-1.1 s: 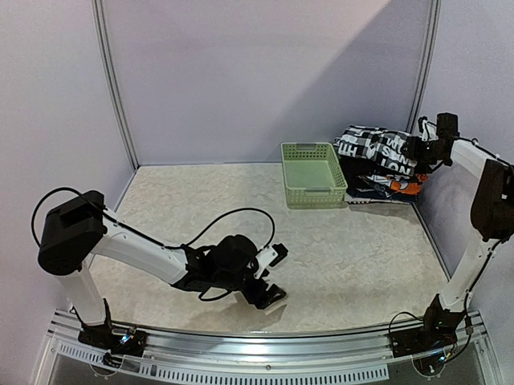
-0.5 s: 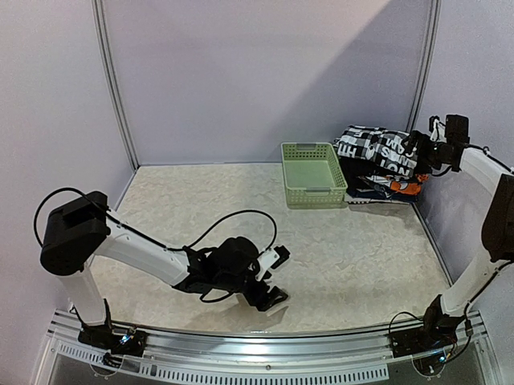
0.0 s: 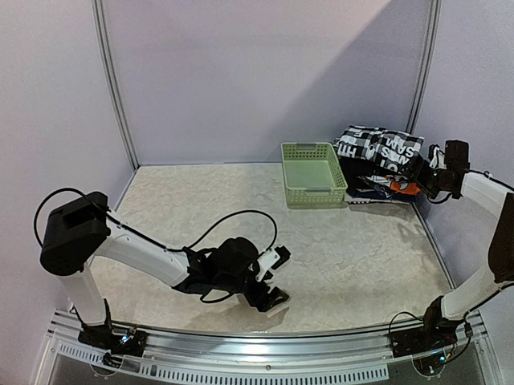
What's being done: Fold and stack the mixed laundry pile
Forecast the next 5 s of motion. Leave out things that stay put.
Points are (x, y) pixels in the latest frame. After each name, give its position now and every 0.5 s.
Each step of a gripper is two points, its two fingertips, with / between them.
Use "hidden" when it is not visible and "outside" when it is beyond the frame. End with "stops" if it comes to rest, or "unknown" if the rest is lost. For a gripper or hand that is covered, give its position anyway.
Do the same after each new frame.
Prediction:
black-and-white plaid shirt with lettering: (378, 148) (378, 148) (380, 147) (385, 146) (389, 146) (388, 147) (388, 148) (387, 151) stops
robot's right gripper: (400, 168)/(417, 183) (398, 166)/(411, 180) (404, 167)/(405, 169) (421, 152)/(423, 153) (425, 161)/(433, 164) (412, 163)/(433, 171) (384, 153)/(401, 159) (366, 119)/(373, 121) (355, 150)/(360, 150) (353, 143)/(363, 144) (391, 138)/(401, 141)

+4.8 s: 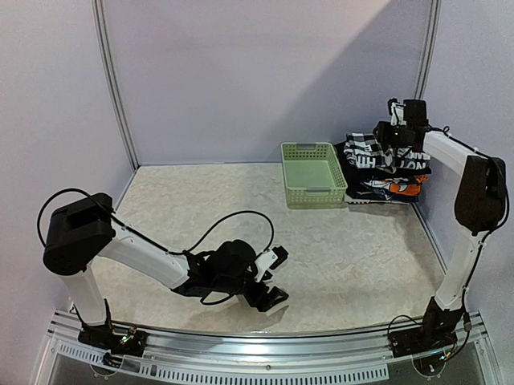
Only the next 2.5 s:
robot's left gripper: (271, 276)/(287, 296) (269, 278)/(284, 298) (268, 274)/(284, 294) (261, 257)/(280, 278) (233, 205)/(264, 227) (169, 163)/(206, 176)
robot's right gripper: (375, 132)/(387, 134) (390, 145)/(399, 148) (390, 148)/(400, 151) (373, 120)/(391, 124) (351, 116)/(376, 117) (362, 152)/(382, 152)

